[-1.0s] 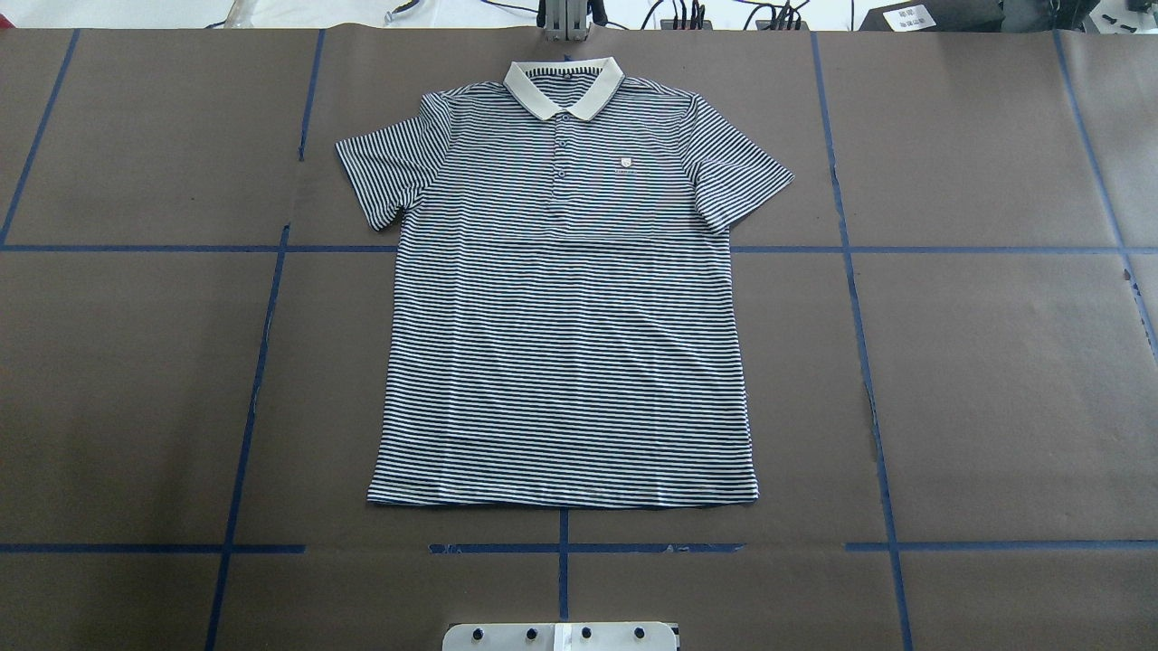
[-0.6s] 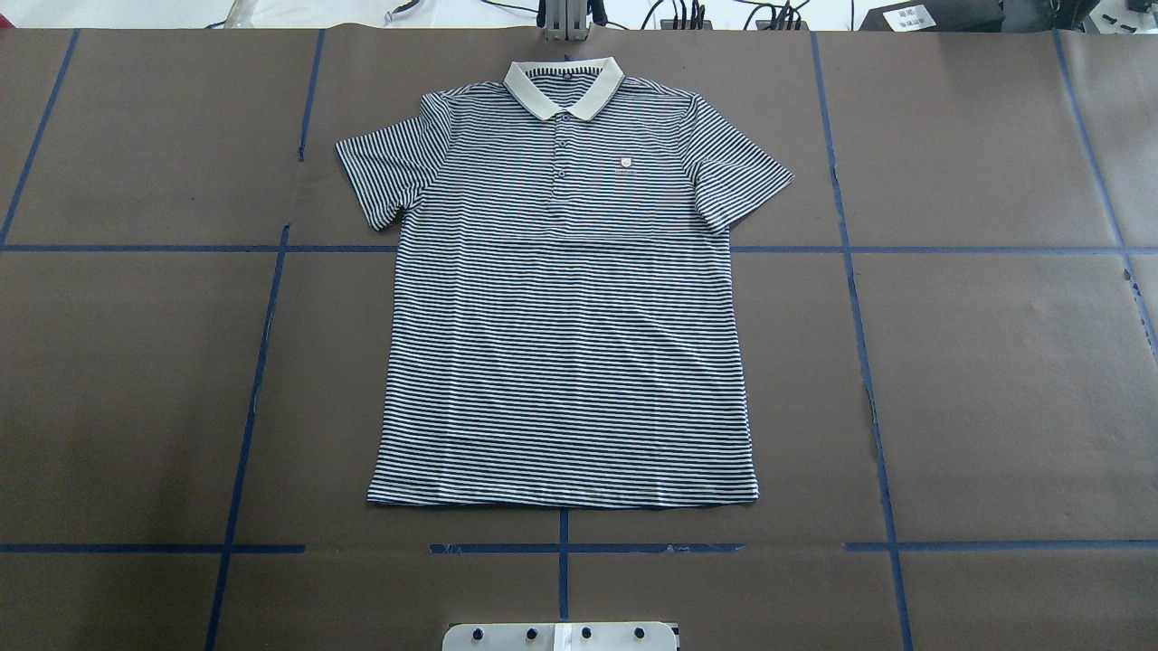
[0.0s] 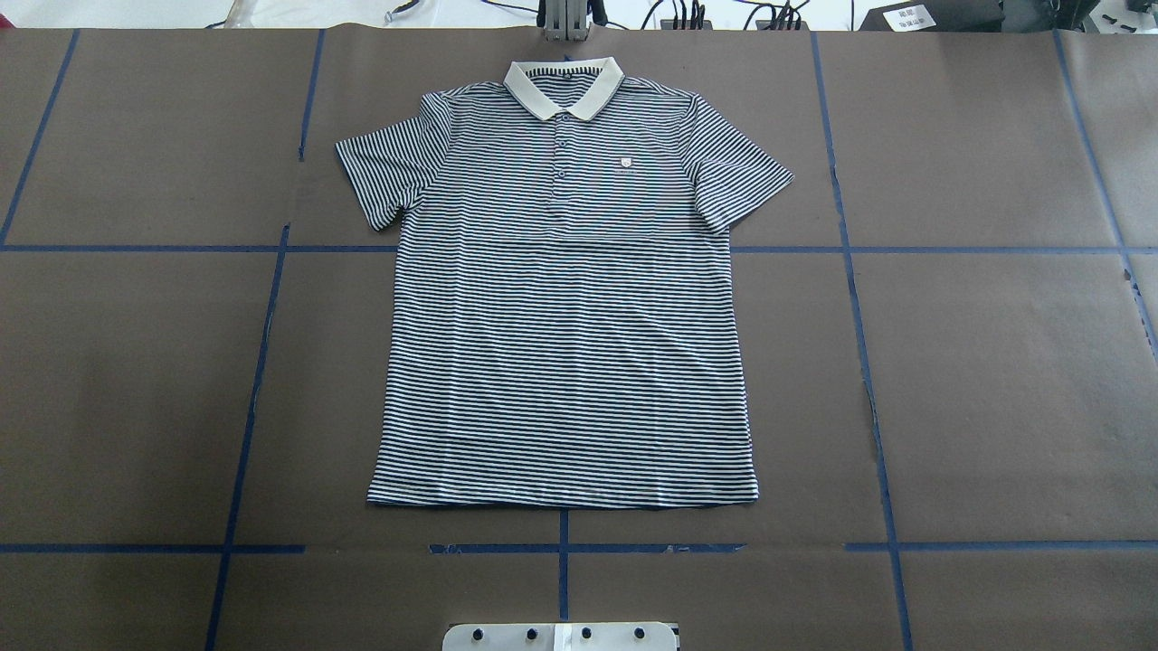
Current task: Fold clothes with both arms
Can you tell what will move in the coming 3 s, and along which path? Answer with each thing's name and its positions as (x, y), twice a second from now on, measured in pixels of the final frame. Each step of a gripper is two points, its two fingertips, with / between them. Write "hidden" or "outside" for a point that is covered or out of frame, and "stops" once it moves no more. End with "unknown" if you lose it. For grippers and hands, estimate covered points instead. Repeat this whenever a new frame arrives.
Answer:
robot's left gripper: outside outside (3, 112)/(63, 126) stops
robot's right gripper: outside (1024, 151)/(1080, 143) (831, 150)/(888, 148) (761, 169)/(815, 165) (759, 176)/(807, 172) (760, 182)/(796, 179) (763, 171)/(766, 171)

